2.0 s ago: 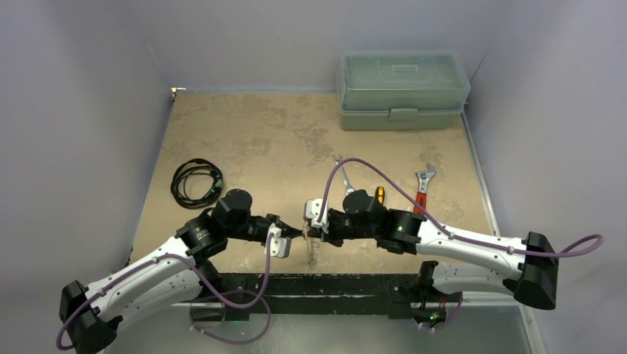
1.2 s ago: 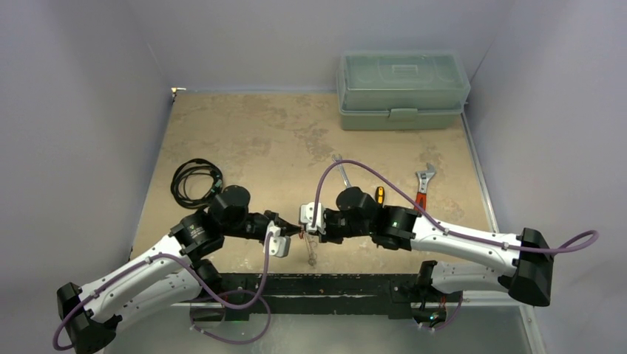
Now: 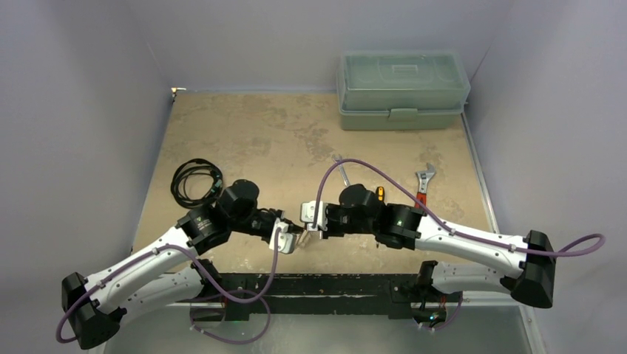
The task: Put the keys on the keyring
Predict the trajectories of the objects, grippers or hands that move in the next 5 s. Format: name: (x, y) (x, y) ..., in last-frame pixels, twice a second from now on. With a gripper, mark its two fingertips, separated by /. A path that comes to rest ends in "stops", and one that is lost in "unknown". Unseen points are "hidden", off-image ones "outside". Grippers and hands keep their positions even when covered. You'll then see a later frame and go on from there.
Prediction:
metal keyring holder with rings: (308, 235) (317, 233) (323, 227) (328, 221) (325, 234) (330, 241) (328, 241) (322, 237) stops
robot's left gripper: (304, 230)/(304, 231) (300, 218)/(299, 219) (304, 211)/(304, 212) (294, 221)/(303, 230) (297, 195)/(303, 216) (313, 212)/(312, 226) (322, 218)/(320, 227) (325, 219)/(324, 227) stops
robot's right gripper: (311, 221)/(311, 221) (316, 215)/(316, 215) (328, 211)/(328, 211) (334, 212)/(334, 212) (330, 222)/(330, 222) (326, 229)/(326, 229) (326, 229)/(326, 229) (327, 228)/(327, 228) stops

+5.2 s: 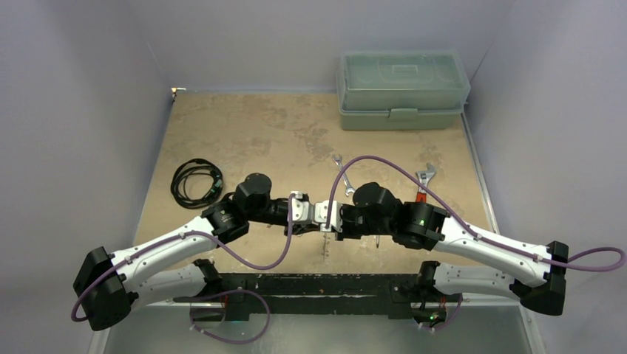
metal keyring holder with rings: (326, 235) (327, 236) (322, 234) (317, 234) (312, 236) stops
robot's left gripper: (326, 220)/(325, 228) (327, 219)/(326, 227) (327, 222)/(327, 224) (323, 220)/(323, 222) (314, 222)/(314, 224) stops
robot's right gripper: (327, 223)/(327, 223) (327, 223)/(327, 223) (326, 222)/(326, 222) (329, 223)/(331, 207) (333, 232)/(334, 217) (320, 232)/(320, 220) stops

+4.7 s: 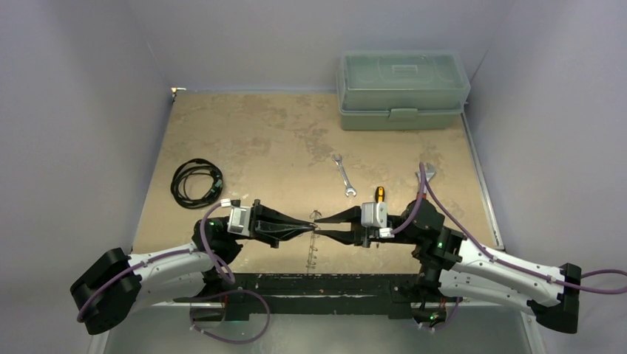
metal keyring holder with rings: (313, 241) (312, 241) (312, 241) (310, 240) (312, 240) (315, 231) (324, 224) (335, 230) stops
robot's left gripper: (313, 224)/(313, 226) (313, 225)/(313, 226) (313, 224)/(313, 226) (314, 223)/(313, 225) (313, 218)/(312, 230) (292, 189)/(298, 217) (278, 185)/(304, 196) (279, 220)/(295, 227) (293, 230)/(303, 236) (297, 230)/(303, 233) (299, 232)/(300, 232)
robot's right gripper: (314, 230)/(314, 221) (315, 230)/(316, 221) (314, 227)/(314, 223) (313, 224)/(313, 223) (313, 224)/(313, 224) (315, 215)/(315, 215) (325, 212)/(325, 212) (339, 217)/(339, 217) stops

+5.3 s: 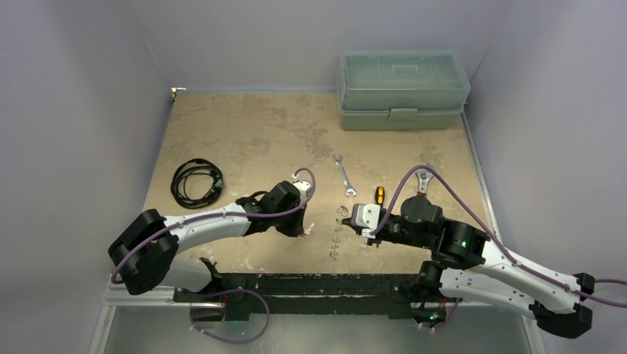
robot's left gripper: (302, 231)/(302, 232) (295, 220)/(304, 228) (301, 224)/(305, 237) (301, 229)/(303, 238) (302, 234)/(302, 235) (303, 223)/(303, 229) (296, 211)/(304, 223) (296, 223)/(305, 233) (301, 227)/(306, 232) (305, 227)/(308, 231) (308, 229)/(309, 230)

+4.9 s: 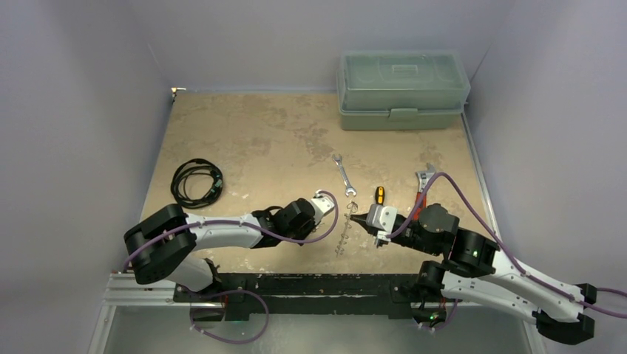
metal keyring holder with rings: (346, 229) (346, 229) (341, 233) (332, 239) (322, 242) (318, 244) stops
red-headed key: hidden hidden hidden hidden (311, 226) (313, 231) (315, 235) (315, 235) stops
robot's left gripper: (308, 229)/(308, 230) (310, 228)/(311, 229) (310, 218)/(311, 219) (309, 210)/(309, 211) (309, 220)/(309, 221) (313, 232)/(312, 233) (312, 234)/(312, 235) stops
robot's right gripper: (349, 216)/(349, 216) (349, 216)/(349, 216) (345, 220)/(345, 220) (332, 227)/(332, 227) (324, 230)/(324, 230) (319, 234)/(319, 234) stops

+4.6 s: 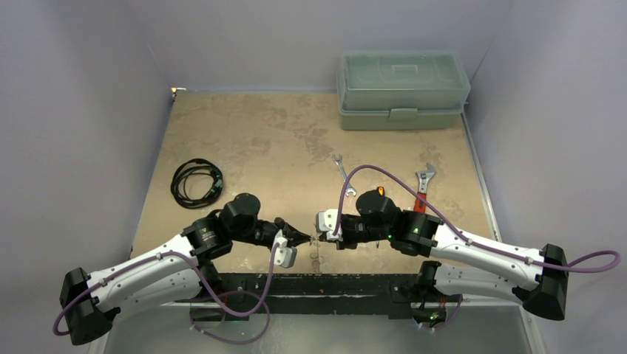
metal keyring holder with rings: (316, 244) (316, 244) (317, 244) (318, 244) (318, 244) (319, 243) (321, 240) stops
red-headed key: (312, 240) (312, 240) (313, 240) (313, 241) (313, 242) (315, 239) (318, 233) (322, 225) (320, 228) stops
robot's left gripper: (311, 238)/(311, 239) (311, 238)/(311, 239) (311, 239)/(311, 240) (311, 240)/(310, 241) (311, 240)/(310, 242) (312, 226)/(305, 252) (313, 203)/(316, 232) (306, 181)/(315, 208) (317, 214)/(318, 221) (323, 221)/(323, 228) (323, 223)/(323, 224)
robot's right gripper: (319, 237)/(319, 237) (319, 237)/(319, 237) (319, 238)/(319, 238) (319, 238)/(319, 238) (320, 238)/(320, 238) (321, 235)/(321, 235) (323, 227)/(323, 227) stops

